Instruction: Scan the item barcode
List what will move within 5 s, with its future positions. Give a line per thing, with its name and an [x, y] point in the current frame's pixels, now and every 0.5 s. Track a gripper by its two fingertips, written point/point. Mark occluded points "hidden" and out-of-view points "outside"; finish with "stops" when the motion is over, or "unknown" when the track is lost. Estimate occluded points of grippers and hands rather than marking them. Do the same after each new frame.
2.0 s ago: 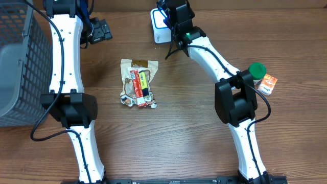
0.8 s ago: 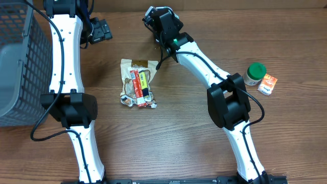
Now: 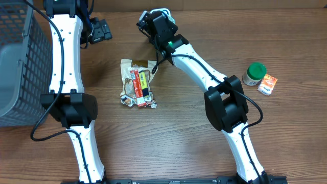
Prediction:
teal packet: [162, 22] [161, 25] hidden [213, 53] [219, 61] [227, 71] [234, 79] stops
robot's right gripper: [162, 29]/[162, 29] [159, 34]/[159, 33] [163, 28]/[163, 28] [208, 41]/[210, 40] [234, 57]/[234, 57] [229, 55]/[237, 53] [195, 50]/[201, 49] [152, 90]/[158, 87] [145, 96]/[152, 92] [143, 95]/[150, 91] [146, 94]/[149, 93]

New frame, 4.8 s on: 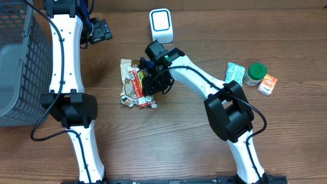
yellow highlighter: [144, 86] [143, 83] [155, 66] [162, 68] [167, 69] [167, 62] [172, 28] [171, 16] [167, 15] [165, 15] [165, 17]
robot's right gripper: [144, 95]/[150, 92] [147, 91]/[149, 91] [163, 75]/[164, 75] [174, 83]/[174, 83] [177, 83]/[177, 83] [176, 80]/[176, 79] [177, 43]/[178, 42] [168, 21]/[169, 20] [174, 25]/[175, 23] [177, 24]/[178, 23] [179, 26]/[180, 25]

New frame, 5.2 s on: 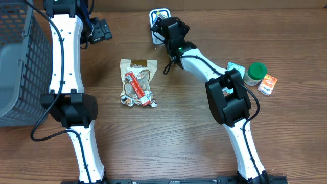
yellow highlighter: [166, 18] hidden hidden [238, 55] [241, 68] [245, 73] [249, 73] [249, 74] [238, 80] [230, 84] [230, 84]
robot's right gripper: [176, 27]/[177, 25] [179, 33]/[180, 31] [210, 56]/[212, 55] [239, 73]/[241, 73] [241, 84]/[243, 84] [244, 83]/[246, 83] [250, 84]/[252, 84] [249, 82]/[252, 83] [242, 81]/[248, 82] [229, 69]/[236, 70] [167, 69]/[173, 67]

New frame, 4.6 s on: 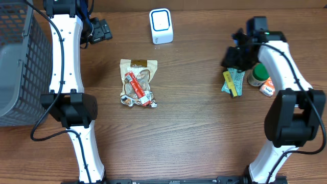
red stick packet: [138, 88] [138, 88] [138, 88] [138, 88] [137, 88] [137, 87] [140, 82] [159, 72] [174, 72] [175, 81] [175, 84]
robot's right gripper: [220, 64]/[226, 65] [156, 79]/[161, 76] [141, 99]/[145, 93] [145, 100]/[150, 94] [143, 101]/[148, 95] [144, 103]/[147, 99] [146, 99]/[146, 99] [164, 81]/[164, 81] [187, 98]/[187, 98] stops

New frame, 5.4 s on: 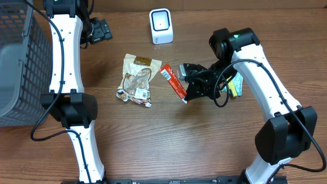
red stick packet: [174, 84] hidden hidden [173, 6] [173, 12] [175, 18] hidden [178, 20] hidden hidden [199, 73]
robot's right gripper: [185, 98]/[185, 98] [185, 58]/[185, 58] [198, 14]/[198, 14] [191, 10]/[192, 9] [182, 18]/[182, 17] [185, 21]/[185, 20] [187, 27]/[188, 25] [187, 23]/[187, 22] [186, 24]/[186, 24] [205, 57]/[206, 56] [220, 63]/[225, 61]

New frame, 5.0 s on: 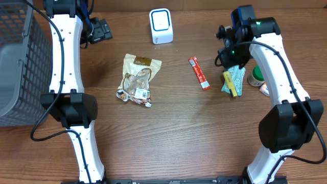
yellow highlighter: [230, 84] [230, 84] [230, 84] [230, 84] [230, 84] [230, 84] [230, 84] [225, 91] [222, 97] stops
red stick packet: [199, 73] [199, 73] [199, 73] [199, 73] [202, 70] [205, 66] [234, 66] [228, 72] stops
robot's left gripper: [82, 49]/[107, 40] [82, 49]/[107, 40] [82, 49]/[107, 40] [82, 49]/[107, 40] [82, 49]/[107, 40] [82, 49]/[107, 40] [82, 49]/[107, 40] [82, 49]/[107, 40] [82, 49]/[107, 40] [82, 47]/[107, 37] [84, 42]/[108, 32]
robot's right gripper: [220, 63]/[225, 61] [201, 64]/[209, 61] [193, 79]/[201, 75] [195, 80]/[204, 76] [198, 82]/[201, 81] [209, 74]/[209, 74] [233, 73]/[233, 73] [231, 73]/[239, 73] [208, 62]/[214, 62] [181, 68]/[187, 66] [179, 68]/[187, 65]

